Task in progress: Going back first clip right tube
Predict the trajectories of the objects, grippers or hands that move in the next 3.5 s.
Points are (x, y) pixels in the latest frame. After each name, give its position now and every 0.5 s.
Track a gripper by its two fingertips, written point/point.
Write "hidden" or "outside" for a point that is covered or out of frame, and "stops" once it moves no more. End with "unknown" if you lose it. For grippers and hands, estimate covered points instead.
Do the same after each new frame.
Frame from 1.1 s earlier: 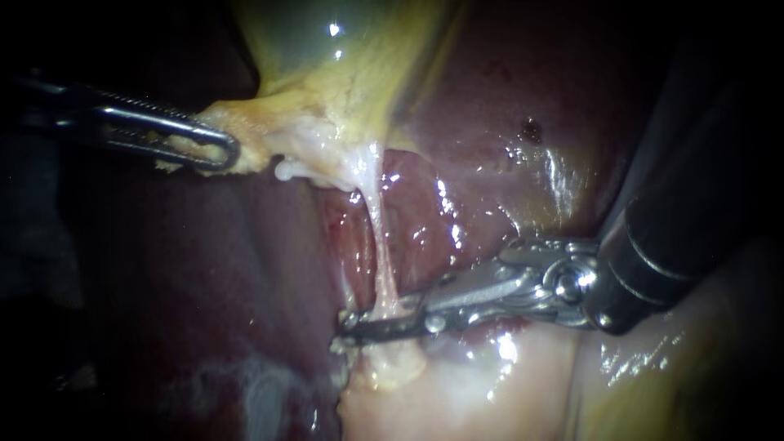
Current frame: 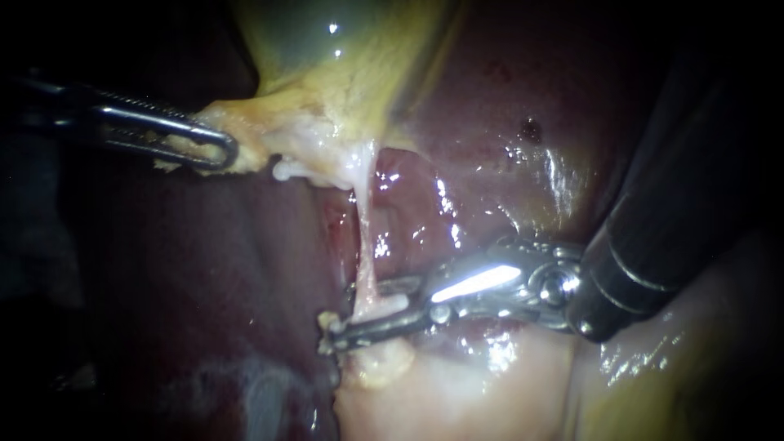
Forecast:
white surgical clip: (369, 316) (383, 312) (391, 312) (390, 314) (388, 313) (388, 312) (388, 312) (396, 316)
white surgical clip: (314, 175) (314, 175) (314, 175) (314, 175) (314, 175) (314, 175) (314, 175) (333, 183)
thin pink tissue tube: (365, 255) (377, 255) (384, 256) (385, 257) (384, 257) (385, 257) (385, 257) (398, 261)
left gripper: (236, 146)/(228, 163) (236, 146)/(227, 164) (235, 146)/(227, 164) (235, 147)/(227, 164) (236, 147)/(227, 164) (236, 148)/(228, 165) (236, 148)/(228, 165) (261, 159)/(251, 176)
right gripper: (328, 327)/(325, 345) (352, 293)/(347, 341) (374, 277)/(367, 343) (387, 281)/(379, 349) (398, 263)/(394, 333) (424, 232)/(428, 304) (470, 203)/(475, 277) (472, 205)/(475, 277)

